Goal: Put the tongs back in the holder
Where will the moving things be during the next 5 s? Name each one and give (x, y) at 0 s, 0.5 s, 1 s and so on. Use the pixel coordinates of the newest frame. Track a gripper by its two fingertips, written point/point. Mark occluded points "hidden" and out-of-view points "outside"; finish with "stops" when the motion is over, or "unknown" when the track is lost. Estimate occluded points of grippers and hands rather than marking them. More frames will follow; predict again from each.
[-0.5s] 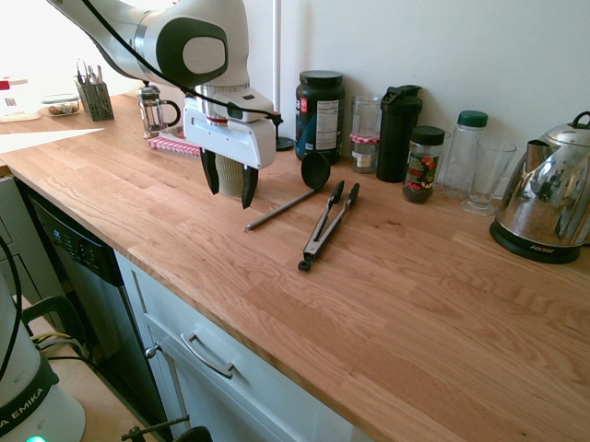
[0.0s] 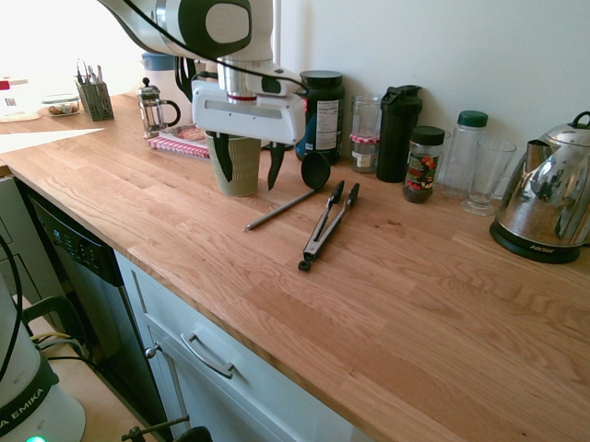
black and silver tongs: (327, 227) (327, 227) (327, 227) (326, 227) (325, 227) (323, 227) (328, 210) (330, 151) (312, 97) (275, 56) (224, 33)
gripper: (272, 184)/(234, 176) (324, 185)/(285, 182) (339, 201)/(302, 198) (337, 206)/(301, 203) (327, 206)/(309, 204) (323, 207)/(317, 206) (328, 195)/(328, 195) (324, 126)/(324, 126) (301, 70)/(301, 70) (252, 13)/(252, 13) (210, 7)/(210, 7)

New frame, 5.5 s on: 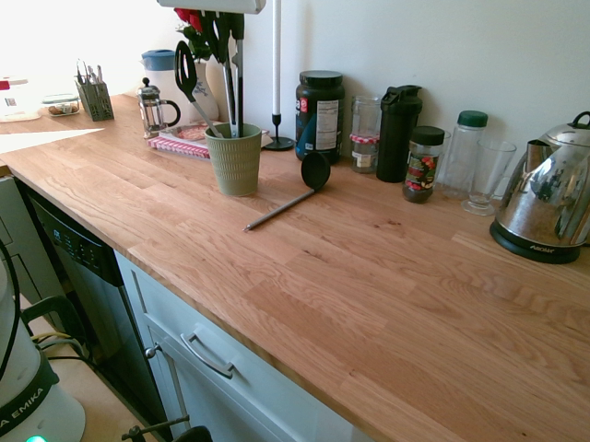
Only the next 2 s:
black and silver tongs: (234, 83) (240, 105) (245, 115) (246, 118) (251, 118)
gripper: (223, 59)/(223, 59) (232, 85)/(232, 85) (237, 94)/(237, 94) stops

